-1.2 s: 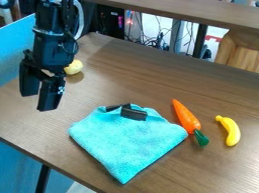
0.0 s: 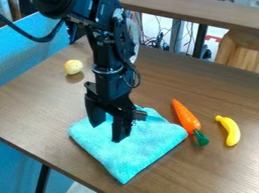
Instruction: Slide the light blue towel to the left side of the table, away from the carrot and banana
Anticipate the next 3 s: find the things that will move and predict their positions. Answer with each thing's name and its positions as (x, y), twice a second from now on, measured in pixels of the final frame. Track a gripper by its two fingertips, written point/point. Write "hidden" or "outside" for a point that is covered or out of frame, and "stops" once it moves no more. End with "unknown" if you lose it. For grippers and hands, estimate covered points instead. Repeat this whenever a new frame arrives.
light blue towel: (126, 138) (126, 138) (125, 139) (75, 125) (53, 102) (48, 105) (42, 107)
black robot gripper: (97, 126)/(119, 141) (106, 134)/(127, 150) (107, 141)/(129, 158) (57, 128)/(81, 142) (39, 104)/(60, 116) (50, 99)/(71, 111) (60, 94)/(82, 106)

